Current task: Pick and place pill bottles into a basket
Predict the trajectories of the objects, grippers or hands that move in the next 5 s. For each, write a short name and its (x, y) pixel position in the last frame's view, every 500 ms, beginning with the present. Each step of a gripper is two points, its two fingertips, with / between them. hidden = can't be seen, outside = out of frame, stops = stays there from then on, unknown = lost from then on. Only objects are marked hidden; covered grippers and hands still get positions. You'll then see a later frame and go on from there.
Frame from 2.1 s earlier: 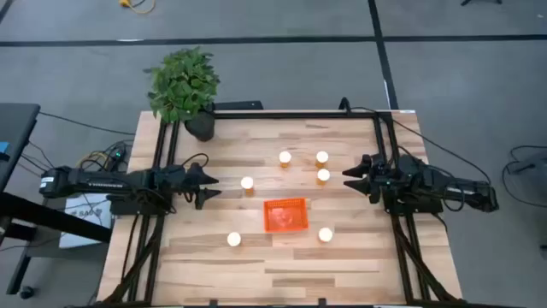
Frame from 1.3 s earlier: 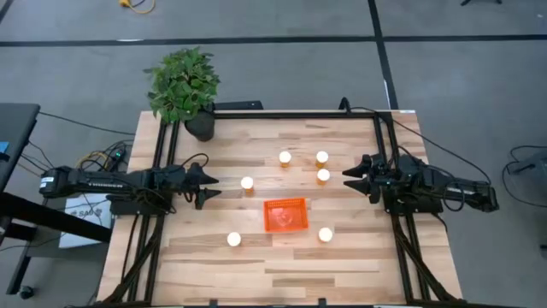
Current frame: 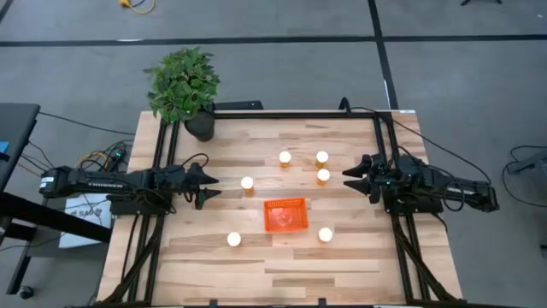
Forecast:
robot's right gripper: (343, 182)/(342, 173) (343, 182)/(342, 173) (343, 180)/(342, 171) (345, 173)/(343, 165) (361, 154)/(356, 146) (349, 181)/(347, 168) (344, 184)/(343, 170) (331, 171)/(329, 158) (326, 165)/(324, 153) (325, 160)/(323, 148) (327, 161)/(323, 147)

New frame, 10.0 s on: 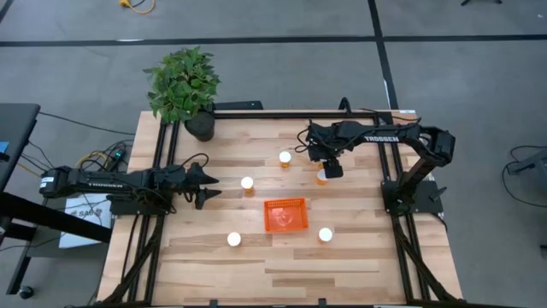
amber pill bottle with white cap: (323, 159) (318, 153) (315, 151) (310, 163) hidden hidden hidden hidden hidden hidden hidden
robot's right gripper: (325, 164)/(323, 154) (320, 157)/(318, 146) (315, 155)/(313, 144) (310, 168)/(305, 157) (311, 180)/(305, 169) (309, 191)/(303, 179) (309, 199)/(302, 187) (308, 199)/(302, 187) (304, 205)/(297, 194) (303, 210)/(297, 199) (303, 211)/(296, 200)

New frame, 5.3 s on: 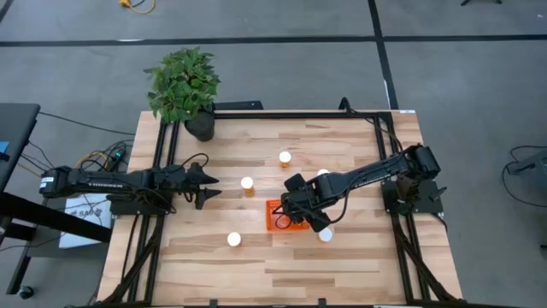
orange plastic basket: (287, 214) (287, 214) (287, 214) (287, 214) (287, 214) (288, 214) (293, 212) (297, 210) stops
robot's right gripper: (303, 211)/(296, 201) (302, 211)/(296, 201) (302, 211)/(295, 201) (303, 212)/(297, 202) (302, 211)/(296, 200) (303, 213)/(296, 202) (302, 214)/(295, 204) (302, 215)/(295, 204) (302, 215)/(295, 203) (303, 213)/(295, 202) (313, 203)/(306, 189)

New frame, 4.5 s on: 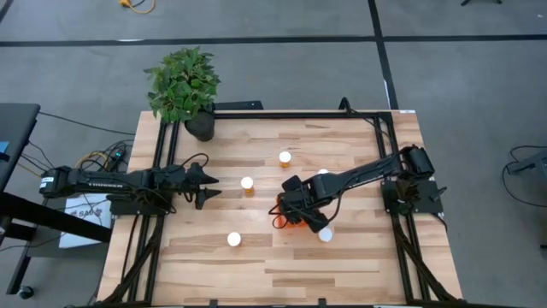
robot's right gripper: (303, 213)/(295, 202) (313, 203)/(306, 189) (332, 181)/(330, 166) (332, 175)/(329, 161) (324, 173)/(320, 160) (323, 176)/(320, 163) (324, 177)/(321, 164) (325, 178)/(321, 160) (324, 179)/(319, 163) (325, 183)/(320, 166) (325, 185)/(320, 169)

